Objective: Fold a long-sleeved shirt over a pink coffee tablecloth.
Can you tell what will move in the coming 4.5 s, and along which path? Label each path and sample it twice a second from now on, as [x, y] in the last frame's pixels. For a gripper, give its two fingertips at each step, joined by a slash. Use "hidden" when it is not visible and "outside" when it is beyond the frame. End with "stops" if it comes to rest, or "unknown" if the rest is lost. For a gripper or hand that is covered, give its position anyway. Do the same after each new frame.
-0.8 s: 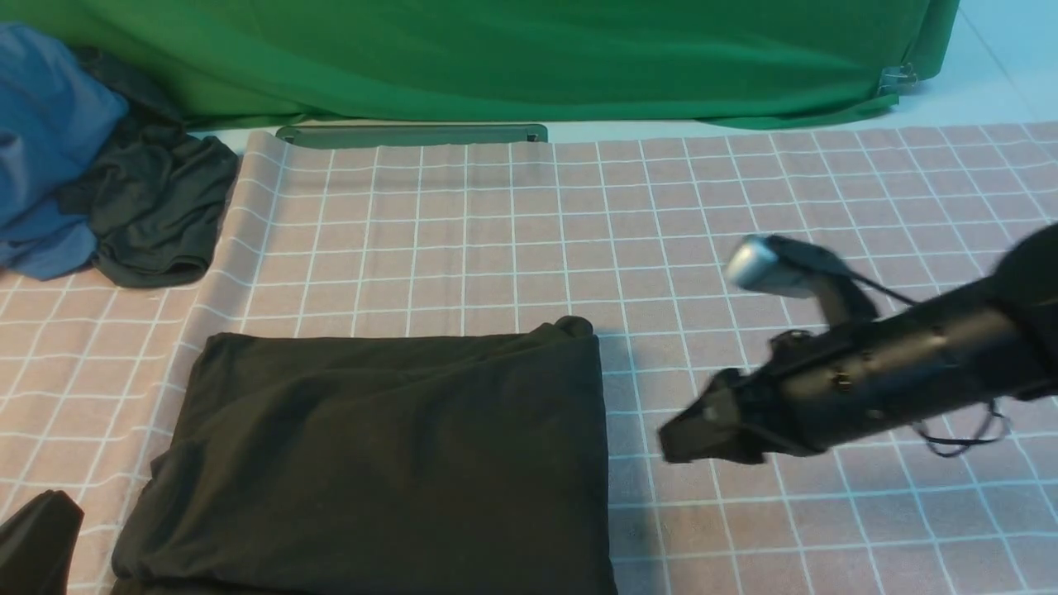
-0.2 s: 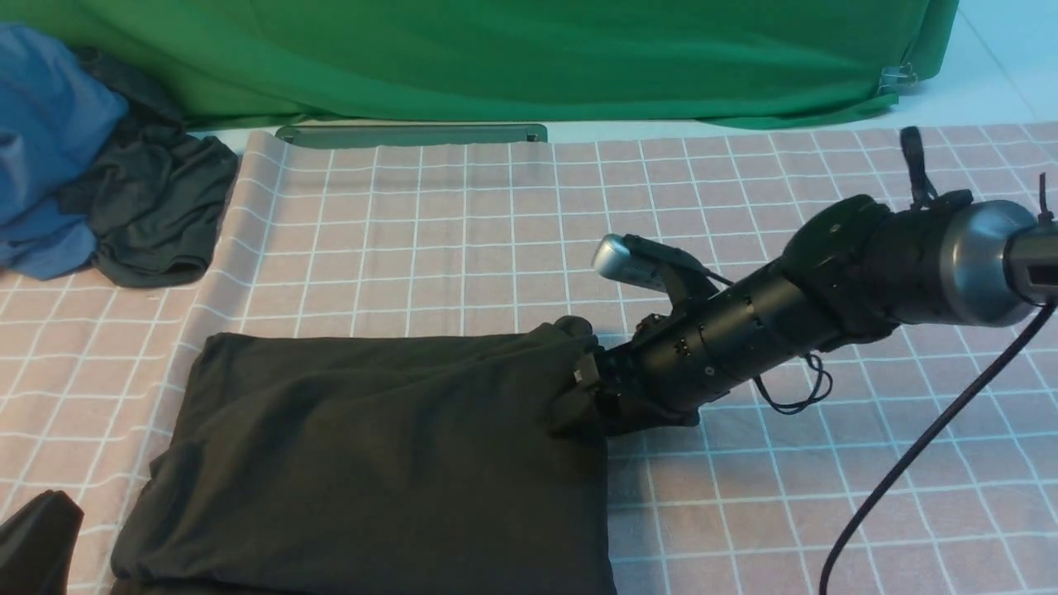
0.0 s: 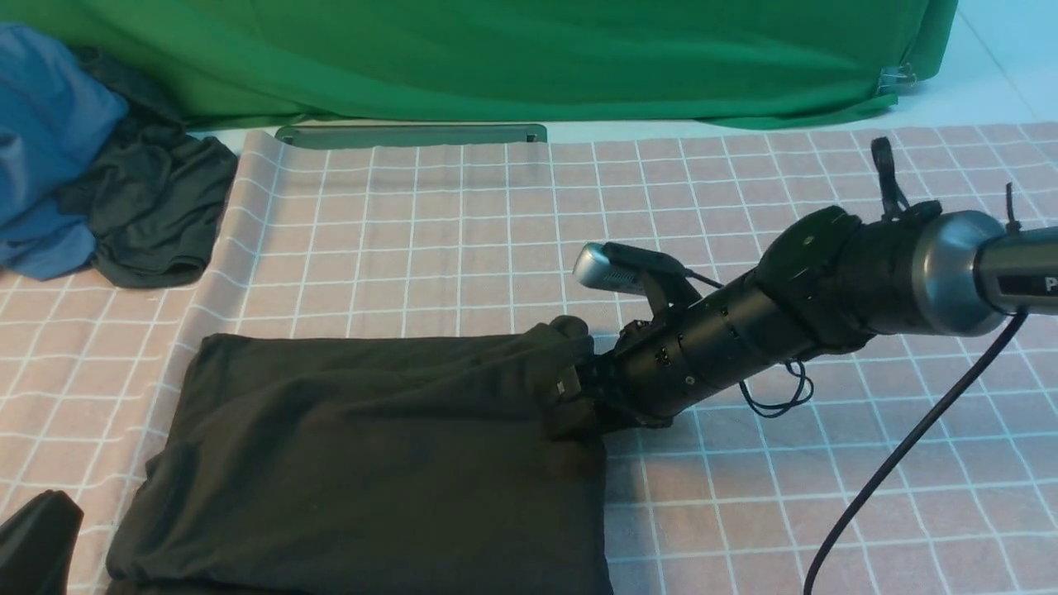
dark folded shirt: [375, 468] [499, 431] [562, 413] stops
robot's right gripper: [548, 424]/[583, 424] [669, 349]/[682, 349] [754, 333]/[797, 331] outside outside outside outside outside outside outside

